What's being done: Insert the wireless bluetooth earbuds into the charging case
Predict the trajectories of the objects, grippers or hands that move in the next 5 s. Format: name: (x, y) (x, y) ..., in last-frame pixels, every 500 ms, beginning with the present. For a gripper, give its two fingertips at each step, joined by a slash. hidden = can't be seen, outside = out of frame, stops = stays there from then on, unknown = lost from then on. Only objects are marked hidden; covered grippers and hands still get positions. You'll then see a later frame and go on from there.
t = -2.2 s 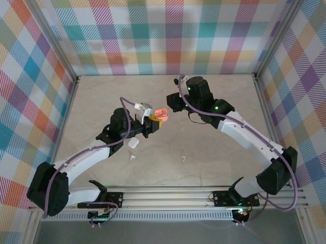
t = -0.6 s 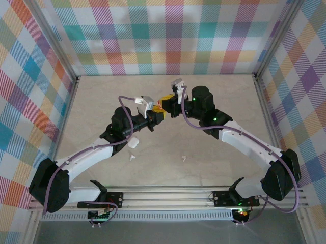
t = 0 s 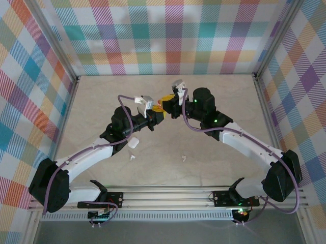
robot's right gripper: (160, 101)/(162, 99) (160, 101)/(163, 99) (160, 101)/(163, 99) (160, 100)/(164, 97) (160, 98)/(165, 94) (160, 94)/(165, 92) (166, 104)/(168, 103) (166, 106)/(168, 105) (165, 107)/(167, 106) (164, 106)/(165, 106) (162, 106)/(164, 106)

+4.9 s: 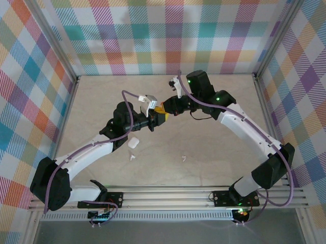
pink charging case: (168, 107) (171, 109) (174, 110) (175, 112) (173, 109) (171, 104) (170, 100) (175, 98) (180, 96) (186, 97) (191, 108)
robot's left gripper: (167, 112)/(168, 113) (168, 112)/(169, 114) (172, 114)/(173, 116) (172, 116)/(174, 118) (171, 112)/(172, 114) (165, 105)/(166, 106) (168, 104)/(169, 105) (170, 103)/(170, 104) (169, 101)/(171, 104) (151, 100)/(164, 104) (140, 108)/(155, 111)
robot's right gripper: (163, 106)/(164, 106) (167, 96)/(169, 95) (175, 96)/(177, 96) (172, 105)/(173, 105) (179, 103)/(181, 104) (180, 102)/(183, 101) (174, 102)/(175, 101) (172, 102)/(172, 101) (172, 102)/(172, 101) (190, 99)/(191, 101) (192, 107)/(193, 109)

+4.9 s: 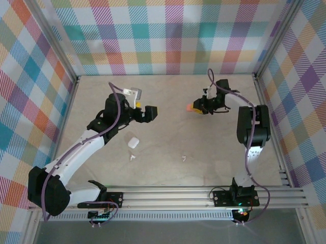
white charging case: (133, 143) (133, 143) (133, 143) (133, 143) (133, 143) (133, 143) hidden hidden (158, 128) (161, 125) (165, 125)
robot's left gripper: (140, 104)/(156, 108) (139, 115)/(155, 118) (122, 121)/(140, 119) (116, 138)/(130, 132) (128, 145)/(140, 144) (130, 145)/(140, 145) (145, 137)/(152, 139) (149, 135)/(155, 138) (152, 131)/(158, 134) (155, 130)/(161, 133) (159, 128)/(164, 131)
robot's right gripper: (192, 108)/(194, 110) (191, 108)/(194, 111) (196, 106)/(202, 109) (179, 114)/(186, 115) (177, 114)/(183, 115) (177, 113)/(183, 114) (177, 113)/(184, 114) (181, 114)/(187, 117) (176, 118)/(181, 123) (170, 120)/(174, 125) (167, 121)/(171, 126)

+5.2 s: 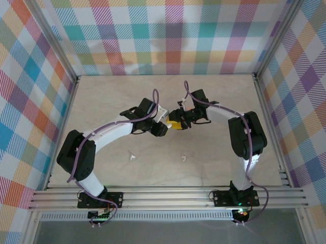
white charging case: (166, 125) (166, 124) (167, 115) (168, 101) (170, 94) (171, 90) (171, 89) (171, 89) (171, 90) (161, 107) (162, 114)
robot's left gripper: (161, 128)/(166, 131) (161, 127)/(166, 130) (152, 113)/(165, 118) (156, 100)/(163, 100) (161, 95)/(164, 95) (164, 93)/(166, 93) (168, 92)/(169, 92) (169, 92)/(170, 93) (169, 93)/(170, 93) (157, 107)/(158, 110) (159, 116)/(159, 119)
robot's right gripper: (166, 122)/(170, 126) (167, 123)/(168, 124) (168, 117)/(169, 118) (171, 100)/(171, 100) (174, 90)/(174, 90) (174, 89)/(174, 89) (173, 90)/(174, 89) (174, 90)/(174, 89) (174, 91)/(174, 90) (179, 93)/(182, 86) (167, 118)/(170, 107)

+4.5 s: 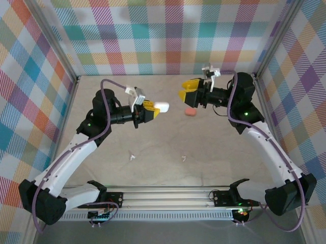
white charging case: (161, 107) (162, 114) (162, 116) (162, 113) (162, 113) (158, 113) (154, 117) (152, 120) stops
robot's left gripper: (157, 107)/(158, 109) (159, 116)/(159, 119) (160, 115)/(160, 117) (159, 114)/(160, 117) (159, 114)/(160, 116) (155, 115)/(156, 117) (151, 119)/(152, 121) (149, 122)/(150, 124) stops
robot's right gripper: (179, 93)/(182, 86) (167, 118)/(170, 107) (165, 119)/(168, 108) (166, 109)/(171, 101) (168, 105)/(174, 99) (182, 106)/(190, 104) (184, 150)/(193, 150) (180, 156)/(188, 155) (179, 156)/(187, 156) stops

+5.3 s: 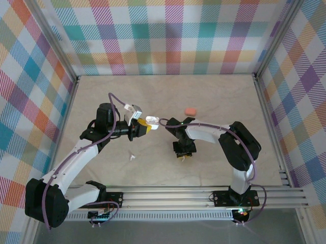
white charging case: (152, 123) (152, 123) (152, 121) (153, 119) (155, 118) (158, 118) (161, 118) stops
robot's left gripper: (149, 125)/(150, 126) (149, 125)/(150, 126) (149, 123)/(150, 125) (149, 121)/(151, 122) (153, 122)/(155, 123) (158, 121)/(159, 123) stops
robot's right gripper: (181, 157)/(185, 156) (183, 153)/(186, 152) (185, 142)/(187, 141) (183, 126)/(185, 125) (180, 114)/(182, 113) (173, 113)/(174, 112) (169, 112)/(170, 111) (168, 114)/(169, 113) (167, 116)/(169, 115) (166, 119)/(168, 117) (164, 120)/(168, 116)

